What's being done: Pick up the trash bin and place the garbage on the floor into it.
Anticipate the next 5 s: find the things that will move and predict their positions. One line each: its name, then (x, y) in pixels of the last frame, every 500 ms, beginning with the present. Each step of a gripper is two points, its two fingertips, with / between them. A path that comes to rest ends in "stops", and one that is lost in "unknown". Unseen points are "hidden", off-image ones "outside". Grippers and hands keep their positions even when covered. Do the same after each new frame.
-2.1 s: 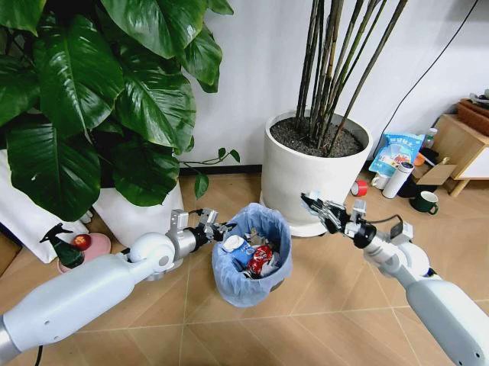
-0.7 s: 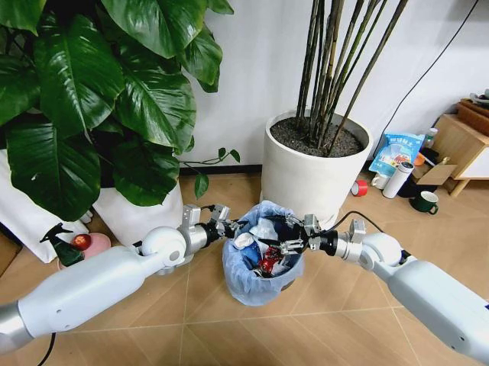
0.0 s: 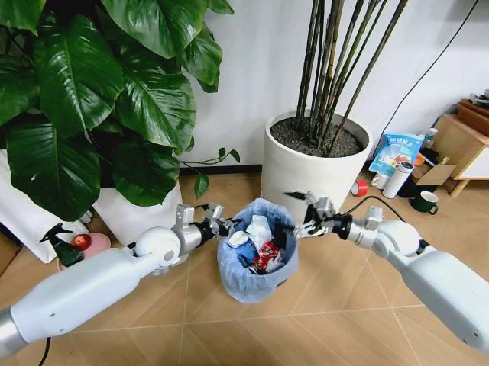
trash bin with blue liner: (258, 251) (222, 247) (173, 260) (170, 262) (170, 264) (172, 266) (163, 273) (154, 278) (148, 279) (148, 276) (149, 266)
white crumpled tissue: (259, 230) (224, 226) (178, 234) (176, 236) (177, 237) (178, 240) (170, 246) (162, 250) (157, 252) (156, 249) (158, 240)
robot's left gripper: (240, 221)/(240, 221) (200, 220)/(200, 220) (154, 233)/(154, 233) (143, 236)/(143, 236) (153, 236)/(154, 236) (152, 239)/(152, 239) (141, 245)/(141, 245) (132, 250)/(132, 250) (127, 252)/(127, 252) (128, 250)/(128, 250) (127, 241)/(127, 241)
robot's right gripper: (283, 197)/(275, 224) (350, 180)/(332, 192) (394, 210)/(369, 216) (436, 233)/(405, 236) (430, 236)/(400, 239) (428, 237)/(398, 239) (427, 238)/(398, 241) (424, 238)/(395, 241) (421, 239)/(392, 242) (417, 242)/(388, 245) (414, 241)/(385, 245)

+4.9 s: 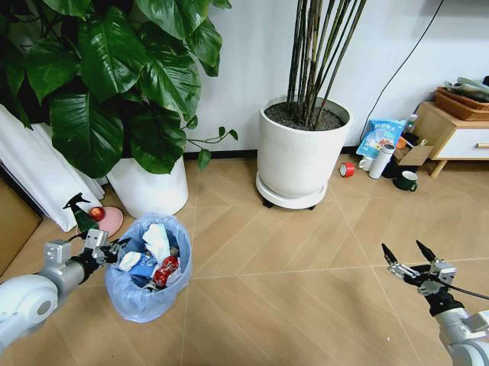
trash bin with blue liner: (148, 268) (156, 259) (160, 258) (164, 257) (168, 256) (166, 250) (165, 246) (162, 248) (157, 253) (153, 258) (148, 264)
white crumpled tissue: (157, 241) (164, 233) (167, 233) (171, 232) (175, 231) (172, 226) (170, 222) (168, 225) (164, 229) (159, 233) (155, 239)
robot's left gripper: (127, 241)/(127, 241) (134, 234)/(134, 234) (144, 231)/(145, 231) (142, 232)/(142, 232) (145, 229)/(145, 229) (142, 228)/(142, 228) (141, 221)/(141, 221) (138, 223)/(138, 223) (133, 225)/(133, 225) (129, 232)/(129, 232) (126, 237)/(126, 237)
robot's right gripper: (415, 242)/(386, 246) (412, 243)/(383, 246) (408, 242)/(380, 246) (406, 245)/(378, 249) (405, 237)/(379, 240) (397, 242)/(371, 245) (400, 245)/(374, 248) (402, 246)/(375, 249) (402, 246)/(375, 249) (404, 243)/(377, 247) (404, 242)/(378, 246)

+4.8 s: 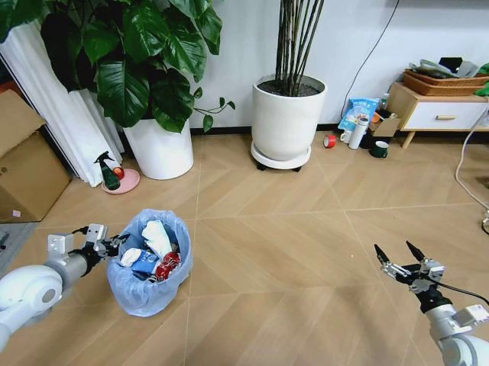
trash bin with blue liner: (150, 262) (145, 266) (140, 271) (128, 279) (113, 289) (104, 294) (99, 294) (96, 295) (96, 302) (109, 299) (128, 290)
white crumpled tissue: (157, 238) (152, 241) (146, 245) (135, 252) (119, 262) (110, 266) (106, 266) (102, 267) (101, 274) (113, 272) (130, 265)
robot's left gripper: (126, 237)/(127, 237) (126, 238)/(126, 238) (117, 248)/(117, 248) (100, 253)/(100, 253) (84, 269)/(84, 269) (70, 270)/(70, 270) (63, 273)/(63, 273) (63, 275)/(63, 275) (62, 281)/(62, 281) (78, 285)/(78, 285) (100, 271)/(101, 271)
robot's right gripper: (405, 243)/(378, 247) (405, 241)/(378, 245) (403, 241)/(376, 245) (400, 242)/(374, 246) (401, 241)/(375, 245) (396, 242)/(371, 247) (395, 241)/(369, 247) (394, 242)/(368, 247) (395, 240)/(370, 246) (400, 244)/(373, 249) (405, 245)/(378, 251)

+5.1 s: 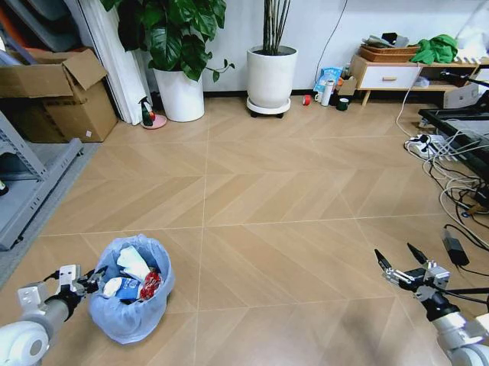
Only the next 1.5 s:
trash bin with blue liner: (131, 288) (123, 288) stops
robot's left gripper: (101, 270)/(104, 270) (96, 254)/(116, 252) (94, 228)/(124, 226) (132, 232)/(159, 232)
robot's right gripper: (406, 245)/(378, 251) (409, 245)/(381, 250) (415, 227)/(383, 234) (355, 216)/(332, 220)

